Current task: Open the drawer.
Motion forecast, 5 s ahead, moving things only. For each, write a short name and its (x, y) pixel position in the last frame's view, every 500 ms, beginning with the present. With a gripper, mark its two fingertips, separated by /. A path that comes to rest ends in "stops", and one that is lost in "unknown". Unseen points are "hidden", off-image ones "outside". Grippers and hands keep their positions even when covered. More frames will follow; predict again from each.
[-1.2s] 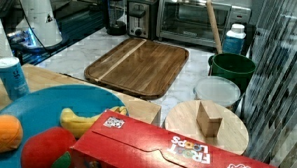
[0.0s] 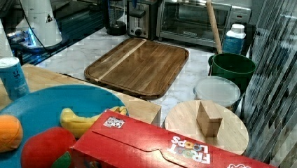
robot gripper: (112, 11)/(135, 7) (114, 22)/(136, 16) (112, 33)/(134, 26) (106, 45)/(127, 36) (99, 56)/(119, 47) (93, 68)/(112, 58) (90, 78)/(109, 69) (87, 89)/(106, 80) (89, 92)/(109, 83) (92, 92)/(114, 85) (99, 90)/(123, 83)

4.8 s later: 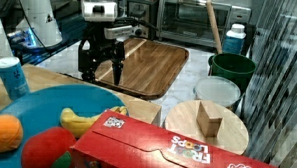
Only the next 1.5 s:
wooden drawer with black handle: (68, 120) (78, 110) (98, 94) (116, 79)
robot gripper: (93, 92)/(116, 85) (109, 86)/(132, 80) (127, 73)/(145, 68) (142, 61)/(154, 58)

